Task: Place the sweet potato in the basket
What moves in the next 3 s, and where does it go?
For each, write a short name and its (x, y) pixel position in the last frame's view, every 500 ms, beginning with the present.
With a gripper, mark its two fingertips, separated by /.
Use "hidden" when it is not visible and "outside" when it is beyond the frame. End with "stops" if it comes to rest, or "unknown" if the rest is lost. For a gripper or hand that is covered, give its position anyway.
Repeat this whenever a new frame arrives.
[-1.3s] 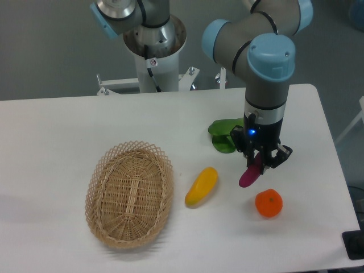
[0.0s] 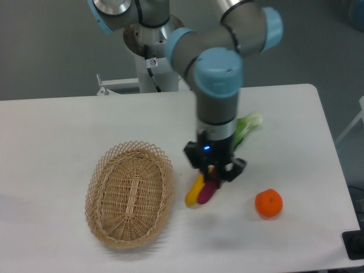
purple sweet potato: (209, 189) (175, 195) (141, 201) (136, 201) (140, 200) (141, 201) (143, 202)
black robot gripper: (205, 180)/(219, 185) (170, 186)/(184, 191) (136, 193)/(150, 197) (128, 193)/(142, 198) (127, 191)/(142, 197) (143, 187)/(166, 196) (164, 183)/(196, 194)

